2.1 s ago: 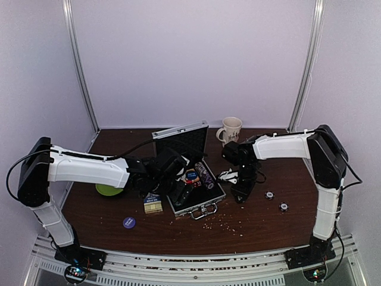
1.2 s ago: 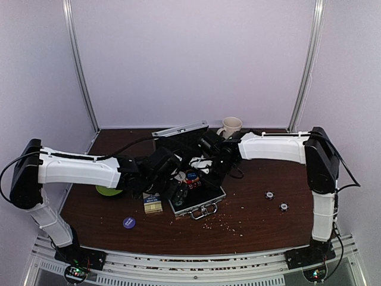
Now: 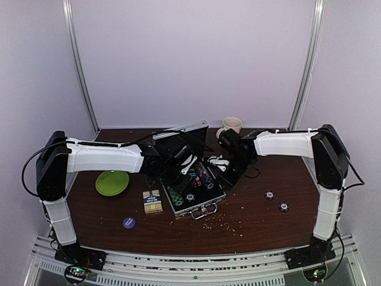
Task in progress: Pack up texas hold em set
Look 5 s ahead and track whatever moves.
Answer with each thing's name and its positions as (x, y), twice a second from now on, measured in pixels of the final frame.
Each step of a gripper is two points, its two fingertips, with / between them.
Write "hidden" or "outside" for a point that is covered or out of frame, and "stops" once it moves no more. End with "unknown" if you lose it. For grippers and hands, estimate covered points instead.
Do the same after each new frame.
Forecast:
aluminum poker case: (189, 171) (183, 179) (182, 183) (182, 183) (182, 179) stops
purple poker chip: (190, 197) (178, 205) (177, 206) (177, 206) (177, 206) (177, 206) hidden hidden hidden hidden hidden
robot's left gripper: (180, 181)/(193, 189) (174, 189)/(186, 198) (172, 200)/(182, 207) (173, 183)/(186, 193) (169, 194)/(180, 201) (176, 200)/(187, 207) (173, 202)/(185, 211) (174, 204)/(183, 211) (178, 198)/(186, 205) (189, 198)/(196, 205) (196, 197)/(203, 204)
robot's right gripper: (218, 191)/(223, 185) (209, 218)/(213, 211) (221, 212)/(225, 205) (213, 189)/(216, 182) (207, 163)/(211, 159) (207, 164)/(211, 159) stops

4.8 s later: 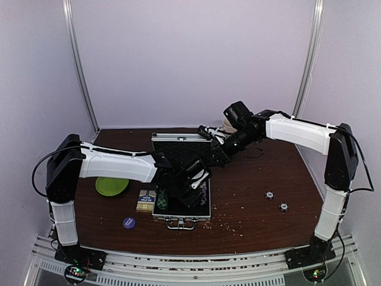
robot's left gripper: (192, 198)/(200, 205) (199, 196)/(206, 204) (199, 195)/(209, 205) (196, 195)/(206, 207) (196, 197)/(205, 211) (192, 189)/(202, 204) (190, 190)/(199, 206) (155, 194)/(167, 208) (131, 192)/(148, 198) (138, 198)/(155, 203) (141, 200)/(159, 205)

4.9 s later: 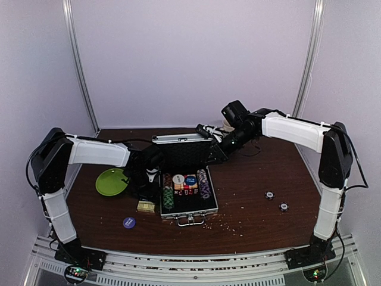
blue and yellow card box: (147, 201) (143, 201) (172, 181) (188, 184) (190, 191) (191, 197) (190, 198) stops
robot's left gripper: (141, 199)/(159, 204) (138, 200)/(153, 205) (164, 175)/(171, 188) (187, 178)/(188, 194) (193, 184)/(191, 199) (193, 193)/(191, 207) (190, 194)/(190, 208) (188, 194)/(188, 208) (190, 195)/(190, 209) (188, 191)/(189, 210) (189, 179)/(192, 202)

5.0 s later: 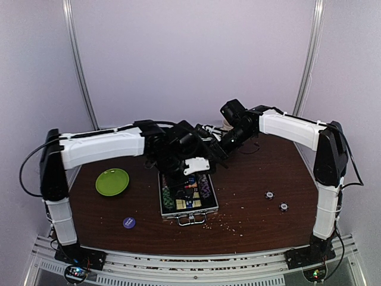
blue blind button: (129, 222) (129, 222) (129, 222) (129, 222) (130, 220) (130, 218) (136, 209) hidden hidden hidden hidden
robot's left gripper: (188, 177)/(191, 200) (155, 195)/(166, 208) (122, 217)/(138, 224) (122, 221)/(138, 228) (124, 222)/(137, 227) (125, 221)/(135, 226) (145, 190)/(155, 194) (163, 185)/(171, 191) (174, 174)/(182, 181) stops

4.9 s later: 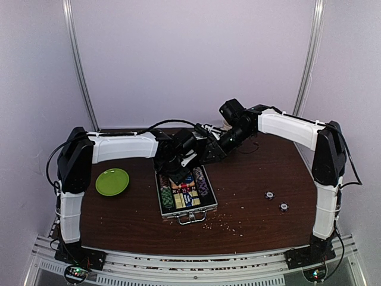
robot's left gripper: (173, 172)/(182, 181) (171, 170)/(180, 180) (163, 165)/(173, 175) (168, 160)/(179, 169) (169, 161)/(180, 169) (169, 161)/(180, 169) (169, 160)/(180, 169) (166, 161)/(177, 170) (159, 162)/(171, 171) (157, 162)/(169, 169) (156, 161)/(168, 168)
robot's right gripper: (201, 164)/(205, 161) (202, 164)/(205, 161) (230, 172)/(233, 169) (270, 184)/(276, 177) (269, 195)/(276, 187) (266, 197)/(273, 189) (266, 198)/(272, 192) (265, 198)/(269, 191) (224, 188)/(227, 179) (205, 197)/(206, 187) (204, 198)/(204, 188)

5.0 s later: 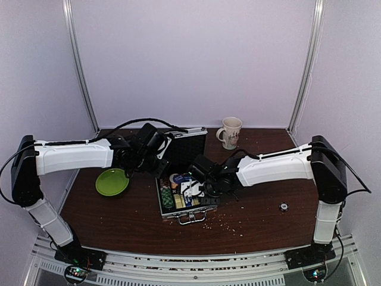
robot's right gripper: (203, 198)/(204, 188) (204, 200)/(204, 187) (207, 200)/(208, 185) (227, 192)/(230, 177) (280, 210)/(284, 198) (285, 213)/(290, 202) (282, 212)/(287, 202) (282, 208)/(286, 201) (247, 181)/(251, 173) (211, 198)/(212, 189) (207, 199)/(208, 189)

